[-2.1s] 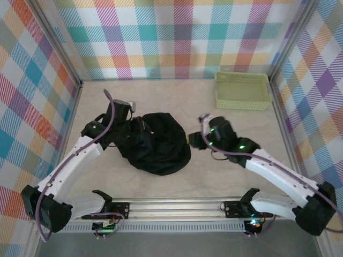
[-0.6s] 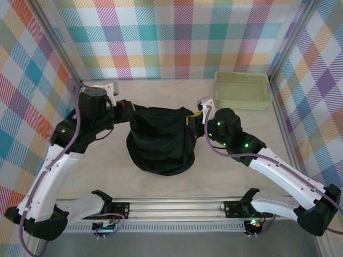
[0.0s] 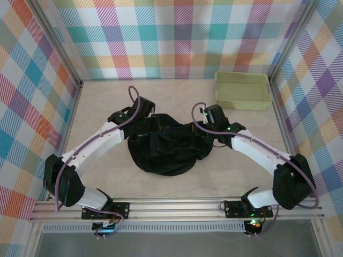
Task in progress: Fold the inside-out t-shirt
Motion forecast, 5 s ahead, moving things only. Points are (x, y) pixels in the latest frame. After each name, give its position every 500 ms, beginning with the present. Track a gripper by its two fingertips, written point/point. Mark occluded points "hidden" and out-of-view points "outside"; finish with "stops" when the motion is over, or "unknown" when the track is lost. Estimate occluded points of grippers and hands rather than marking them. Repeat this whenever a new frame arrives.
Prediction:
robot's left gripper: (156, 127)/(157, 127) (151, 116)/(151, 115) (151, 116)/(151, 116) (151, 116)/(151, 116) (151, 117)/(151, 116) (147, 127)/(149, 126) (157, 138)/(170, 139) (167, 148)/(178, 153) (172, 145)/(172, 145) (168, 142)/(172, 143) (168, 149)/(180, 152)
robot's right gripper: (195, 127)/(202, 126) (169, 142)/(177, 140) (167, 134)/(175, 133) (170, 138)/(175, 137) (170, 131)/(170, 131) (185, 148)/(185, 148) (191, 162)/(192, 162) (191, 161)/(198, 159) (192, 162)/(192, 162) (195, 154)/(195, 154) (197, 154)/(197, 154)

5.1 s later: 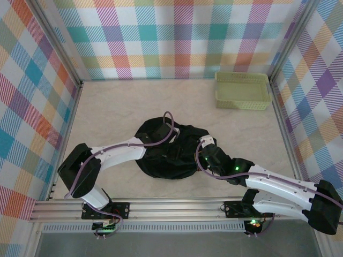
robot's left gripper: (170, 150)/(178, 152) (172, 145)/(173, 145) (136, 111)/(136, 111) (151, 138)/(155, 138) (158, 161)/(173, 167) (163, 156)/(163, 156) (158, 153)/(159, 153) (163, 156)/(164, 156) (168, 155)/(168, 156) (168, 156)/(168, 156) (164, 148)/(166, 149)
robot's right gripper: (197, 154)/(197, 154) (200, 149)/(201, 149) (176, 124)/(176, 124) (182, 152)/(182, 151) (179, 151)/(179, 151) (176, 153)/(183, 150) (184, 150)/(184, 150) (194, 146)/(200, 144) (181, 160)/(189, 154) (177, 152)/(182, 150) (186, 149)/(186, 149)

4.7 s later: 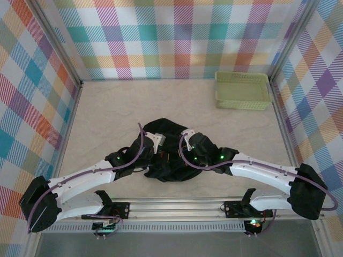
robot's left gripper: (167, 155)/(168, 155) (166, 145)/(168, 145) (163, 147)/(173, 152) (169, 145)/(172, 146) (169, 146)/(170, 146) (170, 145)/(170, 146) (168, 146)/(169, 146) (171, 141)/(176, 142) (168, 147)/(176, 151) (168, 142)/(175, 144) (169, 143)/(170, 143)
robot's right gripper: (180, 150)/(181, 150) (188, 147)/(189, 147) (175, 140)/(175, 140) (173, 140)/(174, 140) (181, 150)/(186, 148) (176, 149)/(184, 145) (181, 147)/(181, 147) (199, 145)/(200, 145) (186, 138)/(186, 138) (175, 135)/(175, 135) (170, 130)/(173, 129)

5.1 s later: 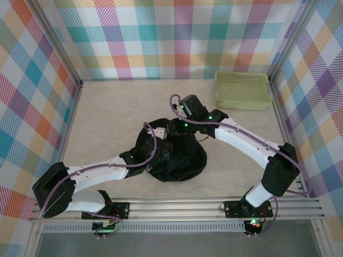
black t-shirt: (171, 150) (171, 150) (171, 150) (172, 150) (173, 150) (175, 150) (176, 152) (176, 151) (175, 147) (176, 141) (185, 146)
robot's left gripper: (169, 144)/(169, 144) (168, 141)/(169, 141) (168, 139)/(168, 139) (168, 140)/(168, 140) (168, 139)/(172, 139) (156, 140)/(167, 141) (140, 147)/(156, 148) (153, 149)/(155, 149) (148, 129)/(149, 129) (136, 115)/(137, 115) (167, 145)/(173, 146)
robot's right gripper: (169, 128)/(174, 128) (176, 142)/(182, 138) (175, 142)/(183, 138) (174, 136)/(174, 136) (188, 140)/(189, 140) (216, 142)/(216, 142) (222, 162)/(223, 162) (212, 154)/(224, 156) (218, 134)/(218, 134) (221, 127)/(221, 127) (234, 137)/(242, 140)

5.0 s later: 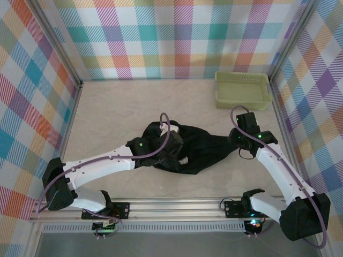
black t-shirt: (185, 147) (182, 148) (182, 147) (180, 146) (175, 145) (177, 147) (178, 149) (179, 150) stops
robot's left gripper: (167, 145)/(175, 147) (127, 140)/(141, 135) (139, 147)/(150, 143) (147, 144)/(147, 143) (130, 133)/(136, 132) (163, 140)/(175, 141) (171, 139)/(171, 139) (173, 145)/(173, 145) (170, 152)/(170, 152) (173, 154)/(175, 154) (170, 154)/(172, 155)
robot's right gripper: (233, 136)/(242, 140) (183, 147)/(199, 145) (175, 151)/(178, 151) (197, 135)/(197, 135) (210, 157)/(211, 157) (208, 162)/(209, 162) (209, 161)/(216, 163) (192, 150)/(205, 147) (189, 142)/(191, 142) (190, 140)/(196, 138) (179, 155)/(184, 153)

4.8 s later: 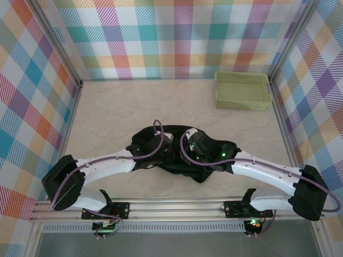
robot's left gripper: (170, 155)/(172, 156) (168, 154)/(170, 155) (165, 156)/(167, 156) (165, 153)/(169, 154) (160, 150)/(165, 150) (158, 148)/(168, 148) (164, 148)/(175, 153) (173, 152)/(183, 159) (179, 153)/(180, 154) (180, 150)/(184, 153) (183, 155)/(189, 159)
robot's right gripper: (183, 152)/(188, 150) (175, 155)/(182, 152) (171, 154)/(177, 151) (176, 146)/(177, 146) (184, 155)/(185, 155) (195, 153)/(195, 153) (196, 150)/(196, 150) stops

